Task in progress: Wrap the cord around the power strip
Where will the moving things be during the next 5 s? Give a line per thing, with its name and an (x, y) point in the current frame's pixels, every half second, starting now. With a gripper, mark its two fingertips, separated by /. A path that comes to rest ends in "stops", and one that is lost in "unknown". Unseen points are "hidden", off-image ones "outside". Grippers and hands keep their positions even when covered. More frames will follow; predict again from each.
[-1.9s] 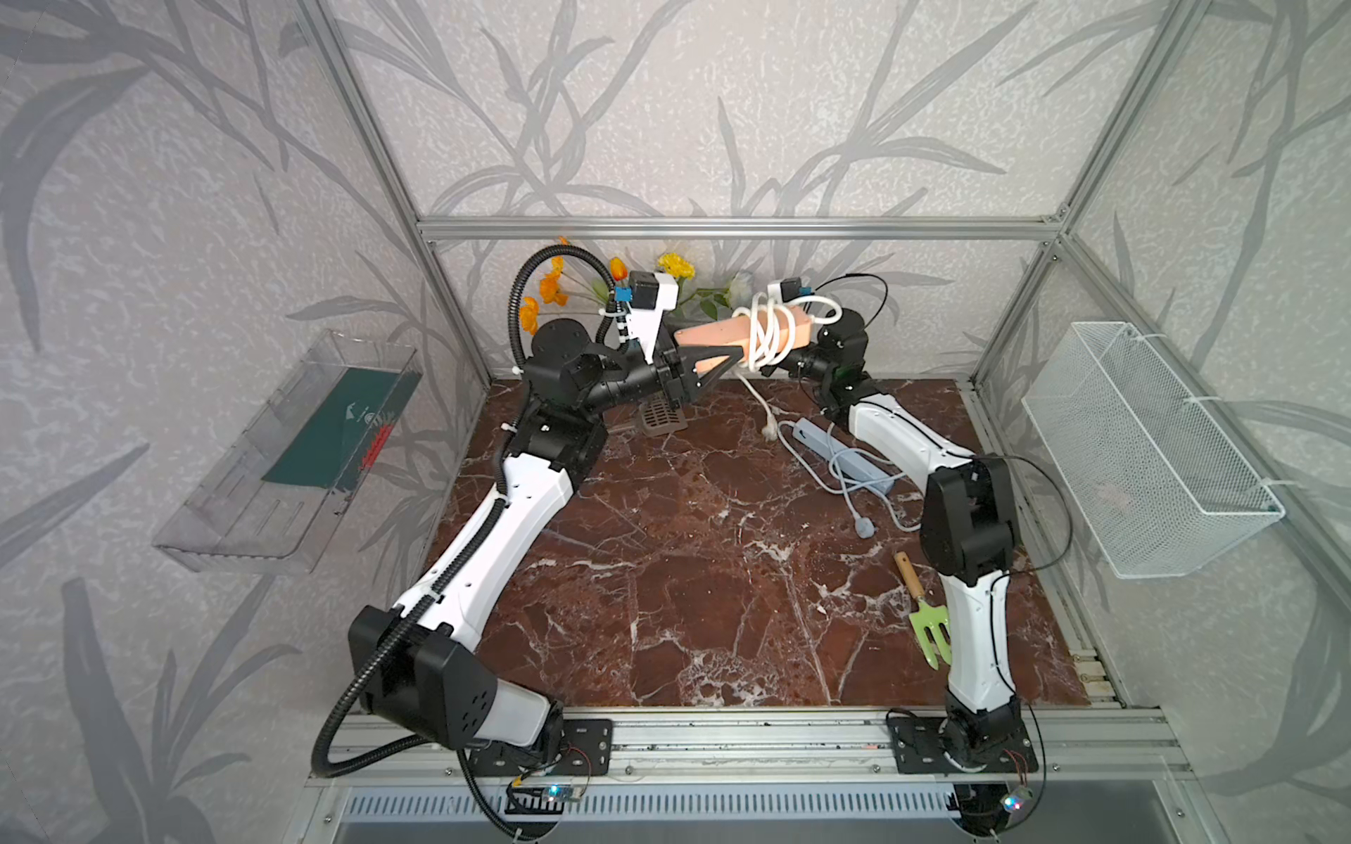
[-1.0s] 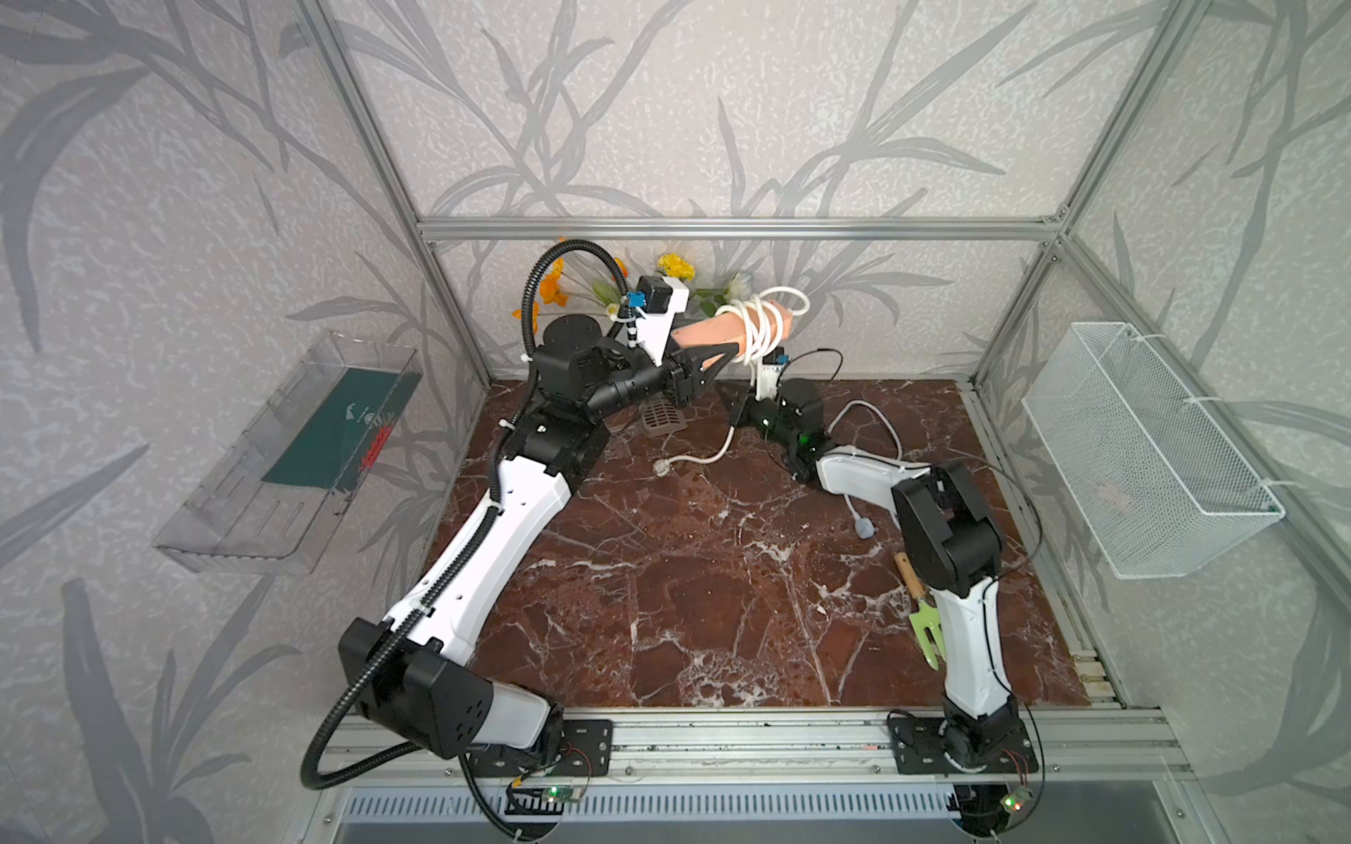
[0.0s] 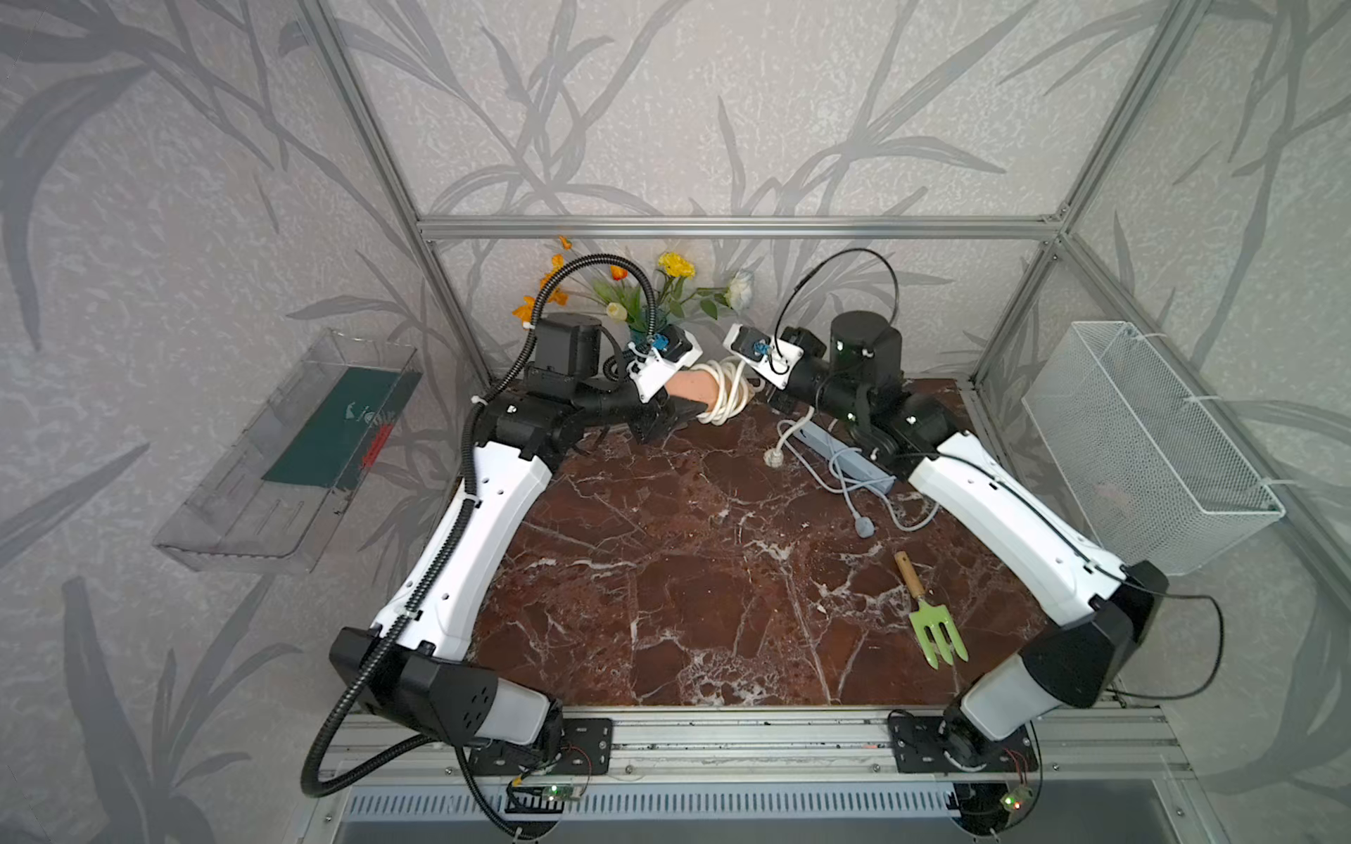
orange power strip: (701, 388) (738, 411) (757, 395) (760, 379) (754, 374) (739, 365) (738, 364) (727, 356) (702, 339) (687, 377) (681, 417)
white cord with plug: (739, 397) (772, 400) (793, 384) (798, 369) (791, 368) (775, 365) (772, 361) (760, 356) (735, 348) (718, 392) (708, 437)
robot's left gripper: (689, 383)/(703, 410) (727, 407)/(732, 432) (749, 385)/(754, 413) (747, 367)/(756, 394) (747, 367)/(756, 395) (722, 355)/(734, 382) (720, 353)/(733, 379) (720, 350)/(733, 377) (690, 336)/(711, 353) (656, 358)/(680, 376) (689, 431)/(703, 453)
robot's right gripper: (742, 348)/(744, 345) (749, 307)/(757, 291) (749, 315)/(757, 304) (745, 334)/(755, 326) (747, 345)/(763, 335) (759, 364)/(777, 353) (762, 377)/(786, 361) (758, 368)/(774, 357) (763, 417)/(768, 413) (737, 463)/(741, 454) (753, 352)/(754, 350)

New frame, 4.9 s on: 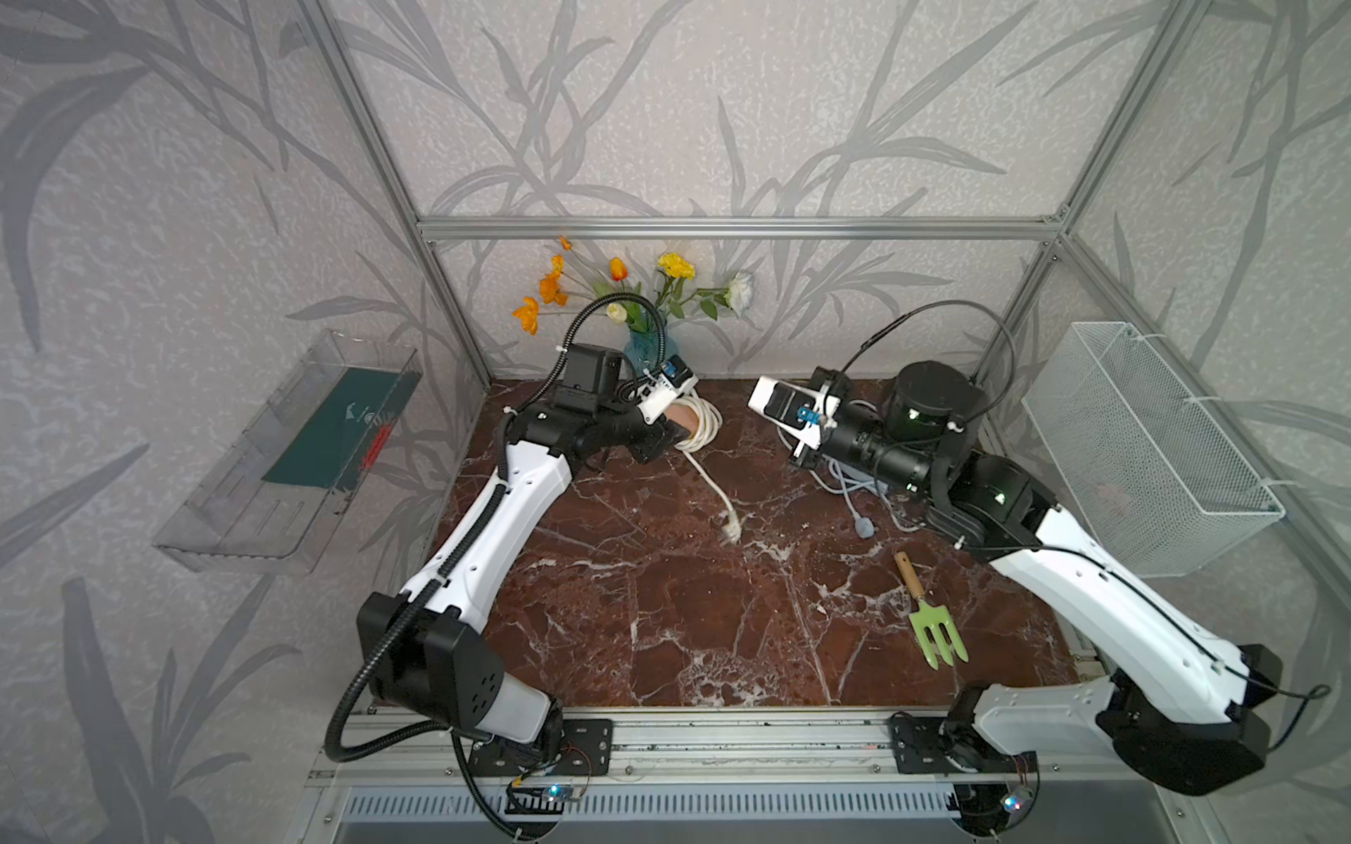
orange power strip: (678, 418) (694, 413) (710, 408) (720, 405) (720, 388) (676, 347) (682, 402) (722, 427) (708, 387) (685, 396) (703, 395)
white cord with plug: (705, 439) (721, 430) (738, 422) (749, 418) (748, 400) (717, 378) (735, 407) (753, 409) (745, 401) (719, 429) (732, 406)
robot's left gripper: (672, 411)/(689, 433) (700, 421)/(714, 445) (705, 397)/(722, 419) (707, 396)/(724, 418) (708, 385)/(726, 407) (660, 329)/(686, 350) (666, 406)/(684, 426) (715, 430)/(725, 456) (676, 340)/(697, 360) (668, 384)/(688, 403) (694, 393)/(710, 418)
robot's right gripper: (746, 388)/(747, 385) (767, 382)/(771, 377) (794, 479)/(822, 461) (768, 471)/(799, 456) (755, 416)/(759, 415) (776, 476)/(779, 474) (811, 342)/(816, 339) (795, 299)/(798, 297) (752, 398)/(755, 396) (732, 444)/(734, 440) (720, 356)/(721, 352)

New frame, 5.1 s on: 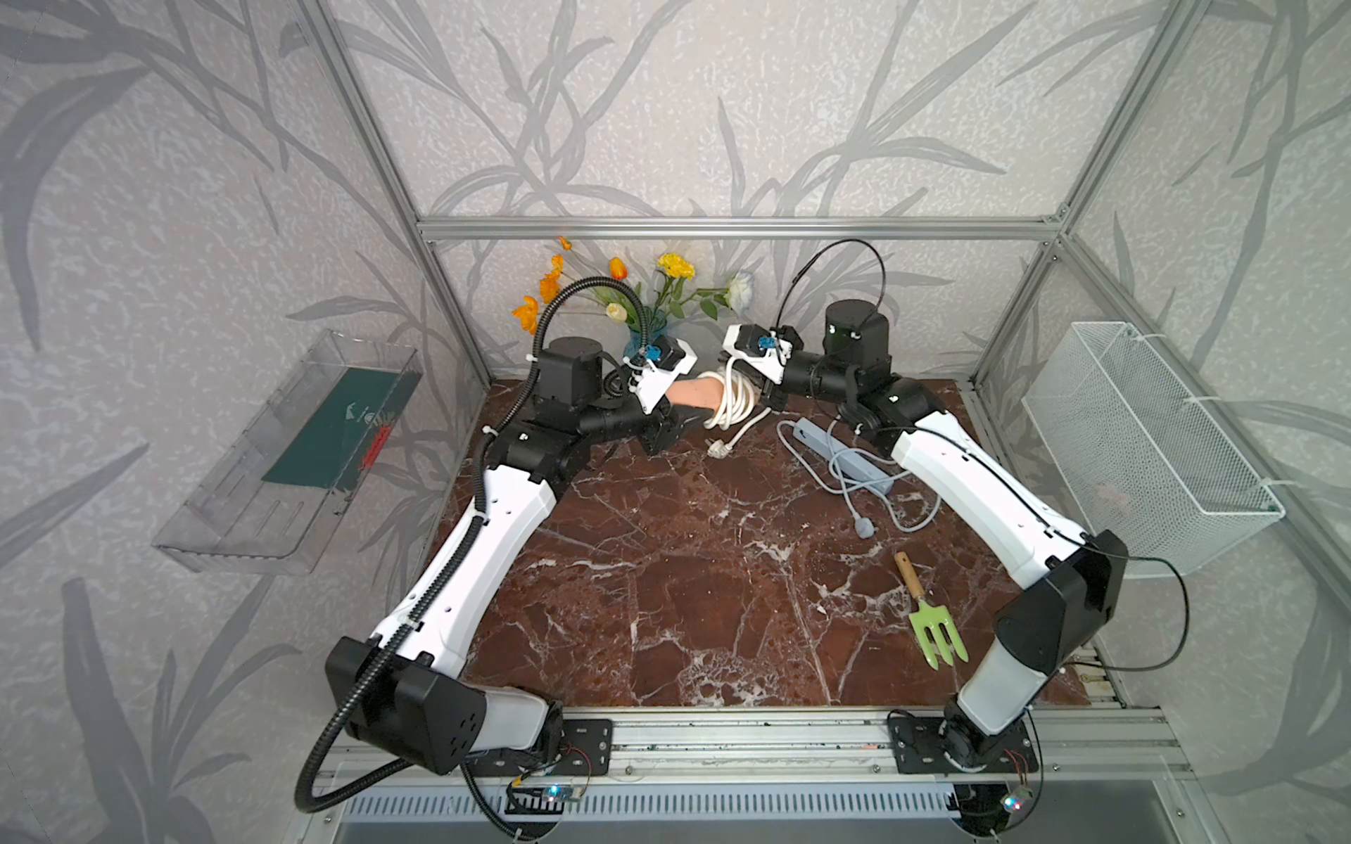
orange power strip: (707, 395) (758, 433) (758, 410) (747, 382) (735, 352) (701, 379) (713, 420) (722, 436) (754, 452) (757, 449) (740, 433)
white cord with plug: (735, 401) (794, 426) (796, 405) (784, 380) (768, 354) (730, 391) (739, 424) (748, 436) (783, 451) (788, 450) (769, 439)
robot's left gripper: (699, 391)/(715, 415) (746, 422)/(750, 448) (746, 399)/(752, 426) (737, 378)/(748, 404) (716, 347)/(735, 367) (684, 377)/(704, 398) (699, 418)/(715, 441) (713, 433)/(725, 457) (736, 431)/(745, 453) (741, 428)/(747, 452) (728, 433)/(736, 450)
robot's right gripper: (722, 357)/(724, 352) (765, 341)/(774, 320) (761, 370)/(773, 352) (755, 392)/(770, 381) (733, 438)/(737, 434) (736, 466)/(740, 458) (716, 439)/(720, 430) (720, 388)/(723, 379) (734, 367)/(735, 358) (739, 401)/(743, 388) (808, 409)/(830, 402)

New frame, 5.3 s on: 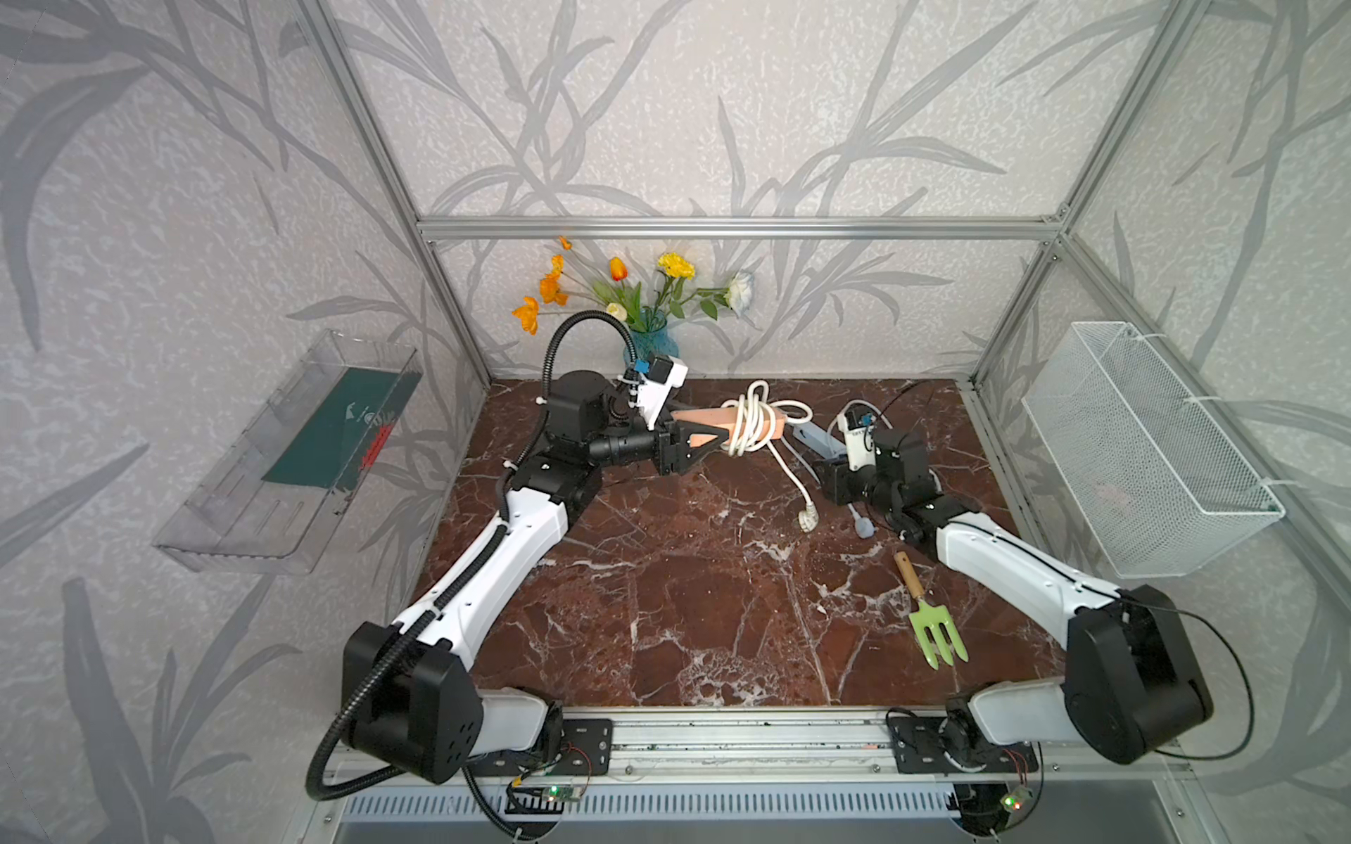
orange power strip: (728, 424) (729, 419) (730, 414) (730, 409) (719, 404) (711, 464) (728, 487) (713, 458) (715, 458) (716, 458) (713, 439)
white cord with plug: (764, 430) (764, 423) (764, 416) (764, 409) (740, 413) (735, 495) (762, 509) (752, 479) (753, 479) (754, 477) (746, 468)
robot's left gripper: (715, 418)/(727, 433) (710, 410)/(724, 425) (715, 406)/(729, 423) (715, 403)/(729, 420) (695, 384)/(714, 396) (698, 450)/(713, 469) (714, 476)/(727, 496) (704, 452)/(719, 469) (705, 450)/(720, 467) (707, 451)/(722, 467) (706, 438)/(722, 454)
robot's right gripper: (814, 465)/(839, 459) (792, 484)/(819, 471) (758, 472)/(785, 458) (761, 451)/(771, 447) (712, 509)/(715, 503) (710, 442)/(711, 440) (744, 422)/(755, 406) (849, 496)/(876, 492) (800, 515)/(832, 506) (776, 468)/(806, 458) (781, 480)/(784, 478)

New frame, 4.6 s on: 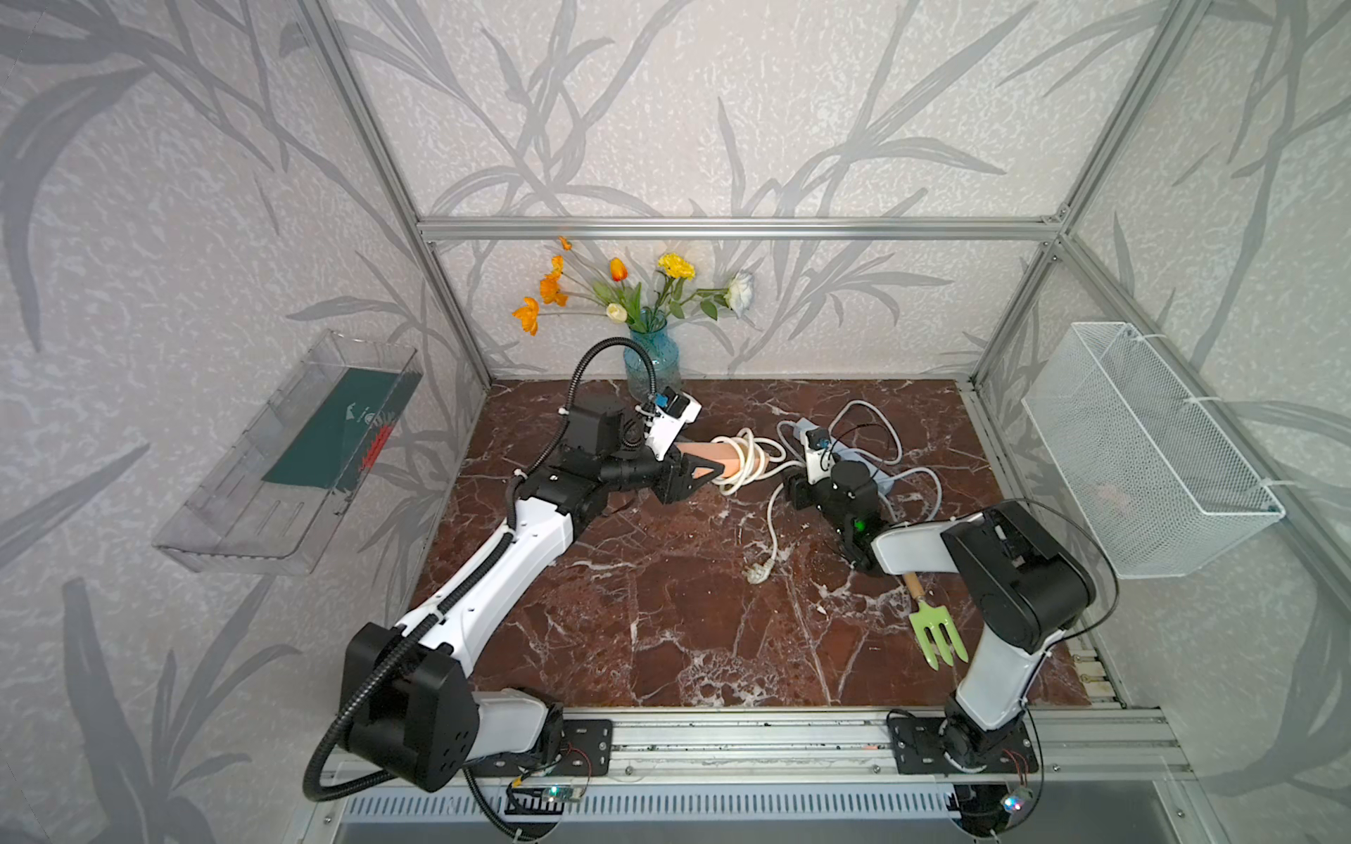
orange power strip: (716, 458) (712, 436) (725, 460) (735, 463) (737, 466) (735, 459) (731, 436) (727, 418) (724, 407) (724, 407) (708, 422)
white cord with plug: (754, 477) (745, 467) (755, 475) (766, 463) (768, 471) (768, 468) (768, 448) (764, 432) (760, 422) (758, 424) (735, 442)
robot's left gripper: (707, 451)/(722, 467) (704, 435)/(720, 450) (708, 451)/(724, 468) (723, 450)/(736, 475) (720, 453)/(733, 471) (726, 442)/(738, 464) (725, 417)/(738, 436) (722, 396)/(736, 416) (719, 387)/(735, 408) (719, 387)/(735, 407) (694, 386)/(715, 401)
robot's right gripper: (777, 462)/(806, 452) (778, 485)/(781, 483) (757, 436)/(759, 432) (749, 390)/(751, 386) (738, 425)/(740, 423) (754, 412)/(759, 407) (733, 428)/(746, 417) (747, 460)/(765, 453) (751, 473)/(768, 464) (742, 468)/(749, 464) (713, 537)/(715, 533)

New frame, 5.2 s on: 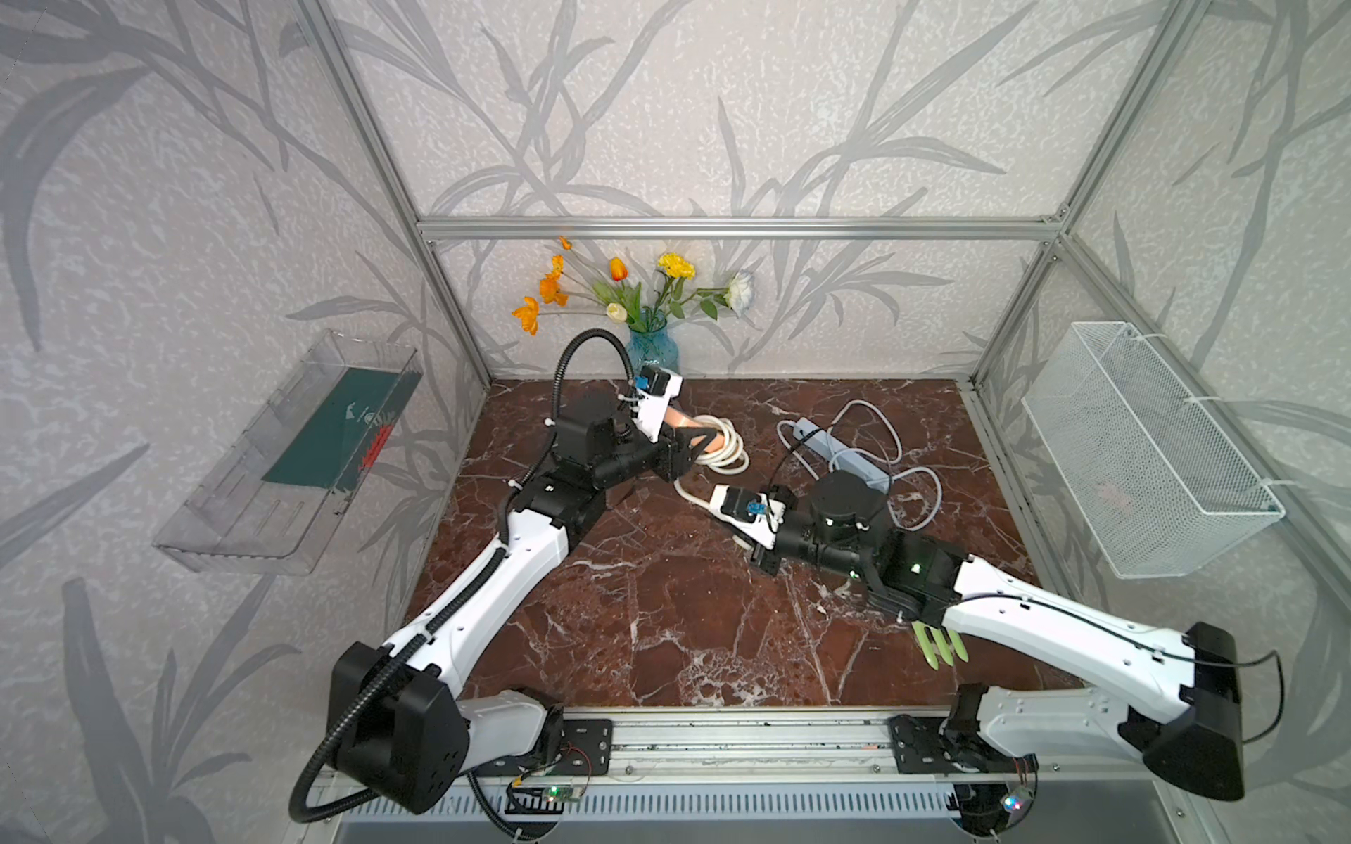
orange power strip: (695, 435) (698, 453) (704, 454) (692, 475) (654, 502) (613, 519) (598, 537) (586, 551) stops
white cord with plug: (716, 458) (723, 459) (731, 461) (718, 486) (684, 511) (650, 525) (637, 536) (628, 543) stops
robot's left gripper: (690, 416)/(711, 430) (691, 456)/(707, 469) (695, 432)/(706, 439) (690, 455)/(702, 460) (631, 507)/(648, 503) (594, 513)/(611, 500) (570, 531)/(591, 510) (525, 554)/(569, 517) (508, 477)/(567, 454) (595, 428)/(634, 419) (619, 418)/(661, 418)
robot's right gripper: (706, 516)/(708, 511) (732, 418)/(734, 415) (714, 415)/(715, 412) (729, 467)/(733, 465) (701, 520)/(707, 521) (679, 517)/(691, 517) (669, 511)/(684, 510) (671, 511)/(687, 509) (770, 471)/(795, 469) (803, 419)/(833, 409) (797, 435)/(818, 421)

